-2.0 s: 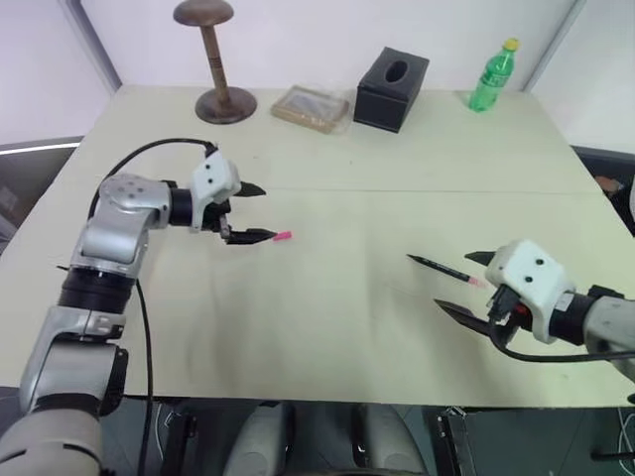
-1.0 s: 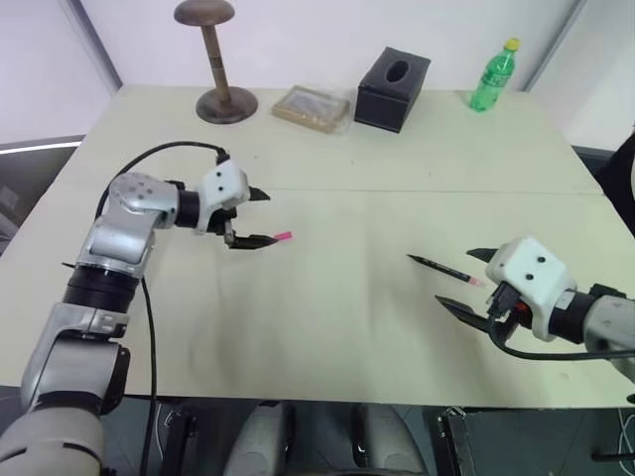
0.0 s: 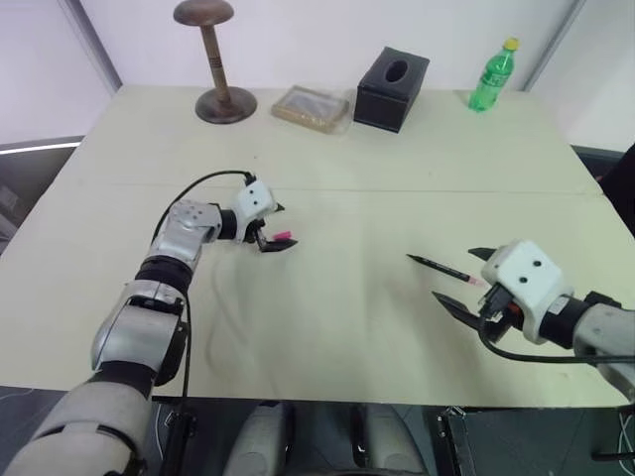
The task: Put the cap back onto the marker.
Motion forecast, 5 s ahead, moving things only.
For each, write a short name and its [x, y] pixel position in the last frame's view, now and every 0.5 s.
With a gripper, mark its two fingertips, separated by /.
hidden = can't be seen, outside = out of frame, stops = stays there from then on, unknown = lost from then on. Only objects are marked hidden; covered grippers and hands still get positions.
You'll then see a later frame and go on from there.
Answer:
pink marker cap: [282, 236] [282, 236] [287, 231] [292, 226] [323, 198] [317, 210] [313, 212] [309, 210] [327, 220] [347, 232] [352, 232]
black marker: [446, 270] [446, 270] [446, 270] [446, 270] [443, 269] [440, 268] [440, 268] [439, 265] [439, 259] [423, 245] [412, 251]
left gripper: [286, 208]/[299, 241] [283, 211]/[295, 245] [290, 217]/[296, 238] [297, 223]/[297, 230] [329, 194]/[329, 204] [323, 207]/[323, 216] [319, 209]/[319, 218] [315, 207]/[316, 216] [333, 217]/[334, 225] [354, 229]/[353, 238] [360, 229]/[358, 239]
right gripper: [467, 250]/[431, 291] [469, 255]/[432, 295] [475, 246]/[436, 285] [480, 238]/[440, 276] [464, 243]/[433, 270] [454, 255]/[428, 281] [447, 255]/[425, 275] [438, 262]/[433, 268] [438, 254]/[434, 262] [422, 240]/[419, 250] [410, 246]/[407, 256]

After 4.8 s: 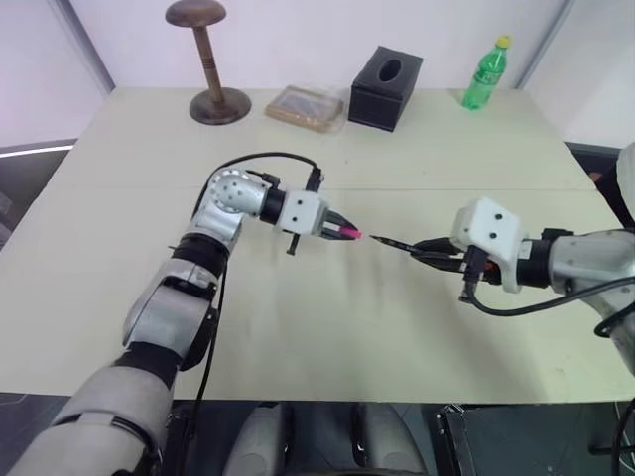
black marker: [415, 250] [408, 252] [409, 251] [410, 251] [409, 250] [409, 250] [406, 250] [401, 249] [397, 249] [395, 248] [390, 250]
right gripper: [413, 245]/[410, 255] [407, 247]/[403, 257] [407, 246]/[404, 256] [408, 246]/[405, 256] [408, 245]/[405, 255] [408, 245]/[405, 255] [405, 245]/[402, 254] [400, 245]/[397, 254] [396, 245]/[393, 253] stops

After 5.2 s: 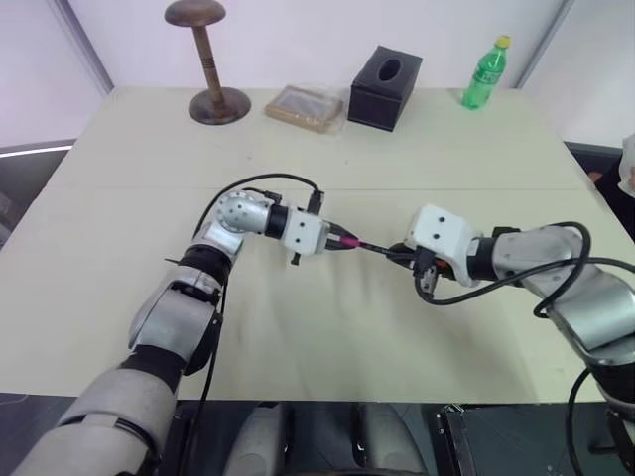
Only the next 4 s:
pink marker cap: [349, 241] [349, 241] [348, 245] [348, 243] [347, 240] hidden [401, 228] [450, 204] [513, 239]
black marker: [387, 252] [385, 250] [383, 254] [382, 252] [380, 248] [378, 250] [437, 241] [475, 234] [529, 272]
left gripper: [359, 239]/[356, 247] [359, 239]/[356, 248] [358, 242]/[356, 251] [358, 241]/[356, 249] [364, 234]/[359, 249] [396, 212]/[381, 261] [373, 205]/[360, 257] [339, 183]/[348, 232] [333, 206]/[346, 250]
right gripper: [389, 248]/[386, 256] [387, 246]/[383, 254] [386, 250]/[383, 258] [385, 248]/[382, 256] [383, 244]/[380, 252] [378, 246]/[375, 254] [438, 237]/[434, 246] [477, 232]/[469, 238] [532, 266]/[524, 271]

